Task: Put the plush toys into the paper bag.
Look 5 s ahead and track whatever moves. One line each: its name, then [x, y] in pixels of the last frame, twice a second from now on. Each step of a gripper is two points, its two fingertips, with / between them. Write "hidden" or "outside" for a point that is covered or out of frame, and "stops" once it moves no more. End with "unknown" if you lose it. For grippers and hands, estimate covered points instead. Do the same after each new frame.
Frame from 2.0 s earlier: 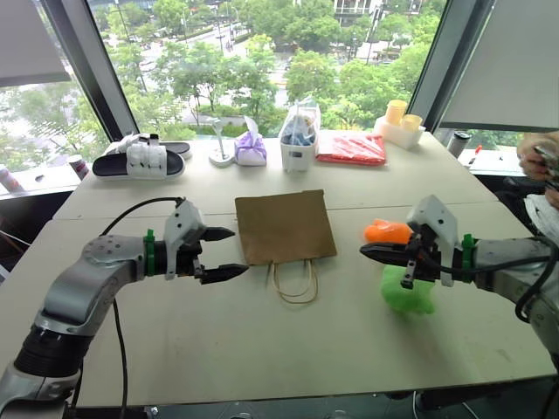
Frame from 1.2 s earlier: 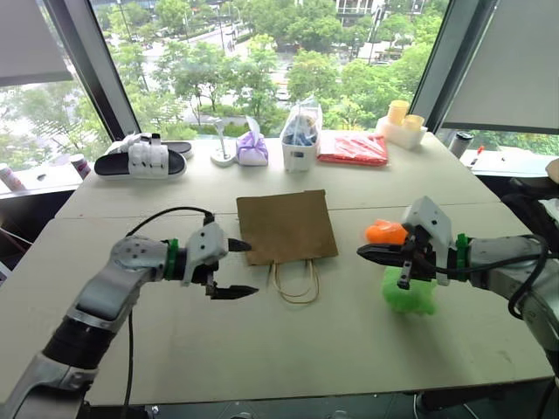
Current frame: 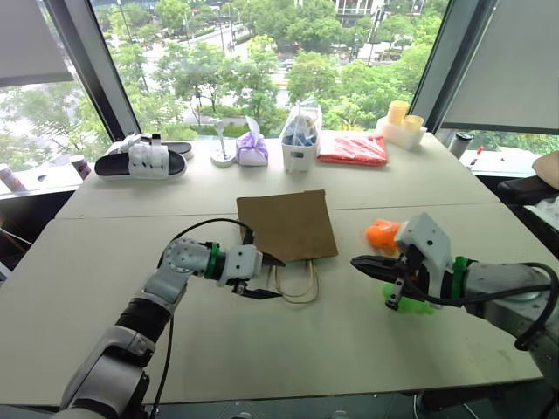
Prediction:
brown paper bag: [286, 229] [287, 228] [286, 227] [284, 225] [276, 207] [283, 216] [290, 218] [289, 219] [288, 219] [284, 220] [281, 223]
green plush toy: [408, 290] [408, 290] [404, 287] [399, 283] [392, 281] [395, 283] [402, 285] [399, 275] [370, 253] [314, 237] [274, 232]
orange plush toy: [389, 235] [389, 235] [385, 234] [380, 233] [373, 231] [376, 232] [382, 234] stops
left gripper: [286, 265]/[283, 295] [294, 255]/[294, 258] [290, 211]/[290, 214] [285, 177]/[285, 180] [255, 108]/[256, 110] [284, 154]/[285, 156] [292, 167]/[292, 170] [291, 168]/[291, 171] [289, 167]/[289, 170] stops
right gripper: [350, 262]/[352, 260] [346, 265]/[348, 263] [317, 254]/[319, 253] [285, 239]/[289, 238] [280, 235]/[285, 232] [315, 229]/[335, 220] [371, 268]/[407, 252] [379, 286]/[403, 267] [363, 259]/[372, 251] [308, 246]/[317, 237] [271, 239]/[281, 229]

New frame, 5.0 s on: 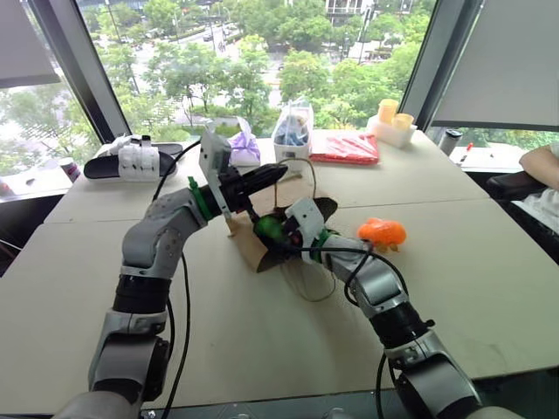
brown paper bag: [281, 223] [281, 223] [281, 223] [280, 223] [282, 222] [282, 222] [281, 222] [282, 223] [283, 223] [285, 220] [293, 244]
green plush toy: [273, 231] [277, 235] [281, 239] [284, 242] [287, 242] [290, 242] [290, 241] [291, 242] [289, 241] [291, 225] hidden
orange plush toy: [382, 234] [381, 232] [380, 230] [379, 229] [331, 233] [294, 219] [284, 213] [284, 214] [283, 214] [282, 206] hidden
left gripper: [287, 166]/[287, 168] [285, 164]/[285, 167] [282, 162]/[282, 165] [280, 161]/[280, 163] [285, 159]/[285, 162] [290, 157]/[290, 159] [291, 155]/[291, 158] [288, 157]/[288, 160] [287, 157]/[287, 160] [280, 153]/[281, 155] [285, 177]/[285, 180]
right gripper: [269, 239]/[279, 229] [305, 237]/[317, 227] [341, 235]/[355, 225] [369, 234]/[384, 223] [330, 239]/[340, 230] [296, 226]/[304, 217] [294, 237]/[309, 225] [314, 266]/[339, 248] [328, 268]/[337, 262] [335, 229]/[338, 227] [331, 223]/[334, 221]

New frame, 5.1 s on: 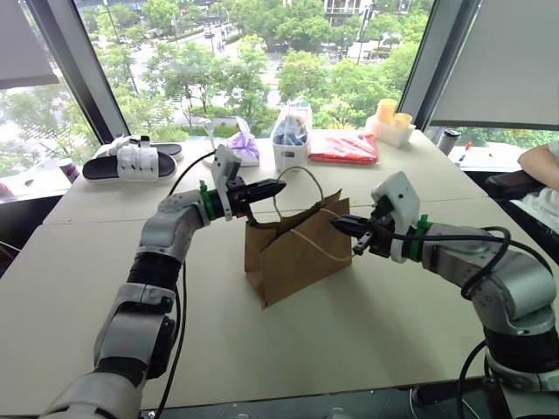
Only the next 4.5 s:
brown paper bag: [295, 249] [300, 245] [304, 241] [302, 242] [294, 245] [293, 246] [294, 245] [299, 237] [305, 221] [304, 220]
left gripper: [286, 182]/[286, 185] [251, 193]/[261, 203] [228, 207]/[244, 225] [259, 226]/[268, 252] [265, 237]/[272, 268] [270, 247]/[274, 279] [276, 243]/[284, 261] [278, 235]/[280, 237] [286, 204]/[286, 206] [284, 200]/[284, 202]
right gripper: [330, 222]/[333, 220] [352, 215]/[374, 200] [362, 219]/[389, 201] [311, 255]/[314, 252] [292, 257]/[294, 255] [288, 256]/[291, 253] [293, 260]/[296, 257] [327, 262]/[329, 259] [376, 258]/[378, 256] [390, 255]/[392, 253]

